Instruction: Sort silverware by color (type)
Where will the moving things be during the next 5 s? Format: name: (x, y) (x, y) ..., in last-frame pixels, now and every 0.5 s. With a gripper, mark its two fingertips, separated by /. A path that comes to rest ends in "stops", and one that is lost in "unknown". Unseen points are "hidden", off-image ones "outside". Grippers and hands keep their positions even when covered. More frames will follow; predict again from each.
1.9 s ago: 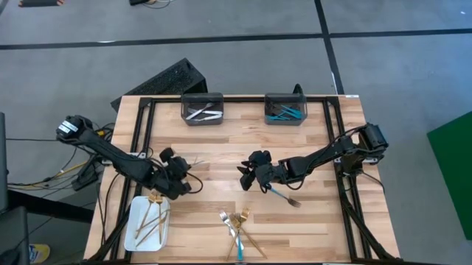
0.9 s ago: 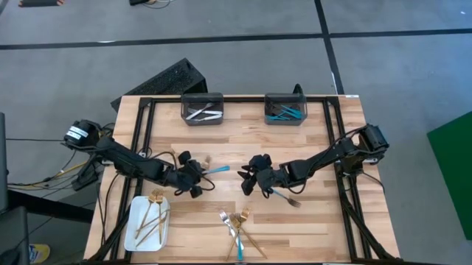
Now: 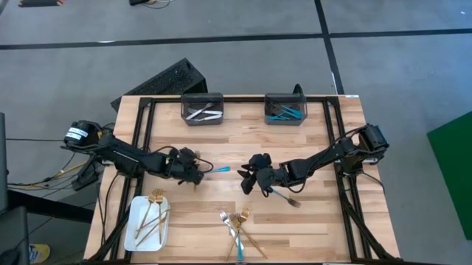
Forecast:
blue-handled fork: (208, 172) (208, 172) (204, 175) (201, 178) stops
gold fork: (196, 170) (196, 170) (192, 174) (188, 179) (181, 186) (172, 198) (162, 211) (157, 217) (156, 220) stops
robot's left gripper: (196, 162)/(199, 164) (196, 162)/(199, 165) (197, 165)/(198, 166) (200, 167)/(200, 167) (182, 186)/(182, 186) (169, 199)/(169, 199) (164, 200)/(164, 202) (167, 173)/(173, 180) (168, 153)/(176, 158) (173, 154)/(179, 158) (174, 157)/(178, 160)

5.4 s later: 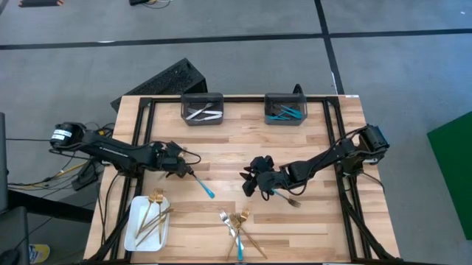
gold fork: (168, 163) (165, 176) (162, 189) (159, 202) (155, 213) (153, 217) stops
blue-handled fork: (282, 196) (282, 196) (282, 196) (282, 196) (282, 196) (282, 196) (282, 196) (282, 195) (282, 180) (282, 127) (283, 114)
robot's left gripper: (178, 157)/(179, 157) (183, 166)/(183, 166) (171, 187)/(171, 187) (164, 189)/(167, 192) (170, 175)/(175, 182) (184, 169)/(188, 177) (197, 169)/(200, 176) (201, 167)/(204, 174) (204, 159)/(207, 166) (209, 151)/(211, 158) (208, 147)/(211, 154)
robot's right gripper: (240, 174)/(244, 169) (240, 173)/(245, 168) (240, 171)/(245, 166) (237, 171)/(242, 166) (230, 169)/(234, 164) (246, 175)/(250, 170) (278, 197)/(282, 191) (283, 197)/(286, 193) (282, 177)/(283, 177) (285, 126)/(285, 126) (288, 113)/(289, 110)

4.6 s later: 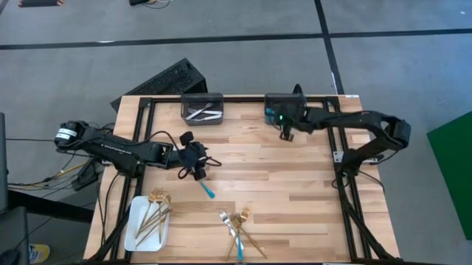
blue-handled fork: (198, 180) (198, 180) (198, 180) (198, 180) (198, 180) (204, 180) (223, 149) (227, 162) (228, 164) (233, 159) (268, 121)
robot's left gripper: (208, 149)/(211, 157) (208, 147)/(211, 154) (193, 167)/(194, 174) (198, 173)/(196, 180) (198, 175)/(195, 182) (201, 178)/(201, 178) (222, 152)/(222, 152) (227, 165)/(227, 165) (228, 167)/(228, 167) (227, 168)/(227, 169) (221, 169)/(222, 173)
robot's right gripper: (285, 119)/(285, 119) (288, 115)/(290, 110) (274, 121)/(279, 115) (253, 154)/(257, 148) (243, 174)/(245, 168) (230, 169)/(232, 165) (228, 167)/(230, 164) (224, 163)/(228, 156) (225, 160)/(226, 160) (229, 155)/(229, 154) (265, 109)/(265, 109)

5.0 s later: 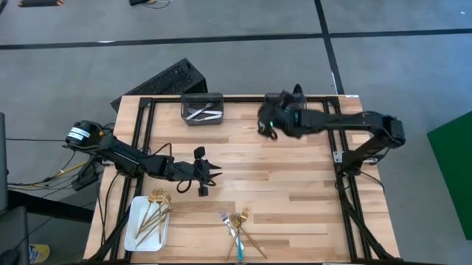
blue-handled fork: (268, 121) (274, 116) (279, 110) (282, 107) stops
gold fork: (237, 232) (237, 232) (237, 232) (237, 232) (237, 232) (237, 232) (237, 232) (237, 232) (235, 213) (233, 195) (226, 184)
gold fork: (248, 236) (248, 236) (248, 236) (248, 236) (248, 236) (248, 236) (248, 236) (248, 236) (245, 240) (243, 245) (242, 247)
blue-handled fork: (238, 236) (238, 236) (238, 236) (238, 236) (238, 236) (238, 236) (238, 236) (238, 236) (230, 236) (222, 236) (218, 236)
robot's left gripper: (221, 169)/(222, 173) (220, 169)/(220, 173) (219, 168)/(220, 172) (218, 169)/(219, 172) (222, 176)/(222, 180) (220, 189)/(219, 193) (219, 186)/(219, 190) (219, 183)/(219, 187) (219, 184)/(219, 189) (223, 181)/(223, 191) (226, 176)/(225, 186)
robot's right gripper: (265, 109)/(265, 109) (285, 96)/(285, 95) (281, 105)/(284, 100) (275, 118)/(279, 113) (266, 180)/(267, 175) (253, 214)/(253, 208) (249, 213)/(252, 206) (246, 211)/(247, 207) (249, 195)/(249, 195) (248, 180)/(248, 180) (242, 174)/(242, 174)

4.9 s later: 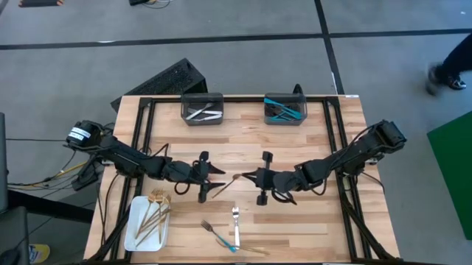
gold fork: (227, 185) (223, 180) (209, 174) (178, 176) (169, 195) (164, 198) (159, 202) (158, 205) (157, 207) (153, 208) (151, 209)
robot's left gripper: (226, 174)/(226, 184) (226, 181)/(225, 186) (214, 176)/(214, 177) (180, 177)/(180, 177) (170, 204)/(170, 204) (165, 210)/(165, 211) (164, 203)/(164, 209) (169, 201)/(169, 208) (197, 205)/(197, 212) (181, 221)/(181, 227) (186, 215)/(186, 221)
robot's right gripper: (243, 175)/(243, 175) (237, 170)/(237, 170) (237, 172)/(238, 166) (237, 164)/(240, 157) (239, 165)/(241, 158) (231, 173)/(233, 166) (227, 177)/(229, 171) (227, 176)/(229, 170) (227, 177)/(228, 171) (226, 177)/(228, 171) (228, 188)/(229, 181)

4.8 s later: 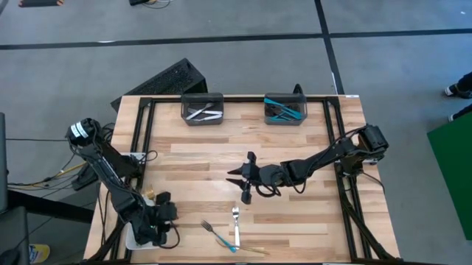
white-handled silver fork: (236, 227) (236, 227) (236, 227) (236, 224) (242, 222) (236, 185) (235, 180) (235, 171) (234, 167) (224, 132) (210, 116)
robot's left gripper: (179, 220)/(178, 227) (197, 203)/(197, 210) (206, 186)/(207, 192) (209, 181)/(211, 187) (213, 172)/(215, 178) (219, 173)/(220, 181) (228, 169)/(230, 178) (232, 161)/(235, 170) (235, 164)/(236, 164) (215, 130)/(215, 131) (204, 103)/(205, 104)
robot's right gripper: (226, 179)/(228, 172) (236, 199)/(237, 192) (235, 198)/(238, 191) (235, 211)/(237, 203) (234, 204)/(234, 203) (230, 175)/(230, 175) (229, 167)/(229, 167) (232, 158)/(232, 158) (231, 159)/(231, 159) (237, 161)/(240, 157) (240, 162)/(243, 158)

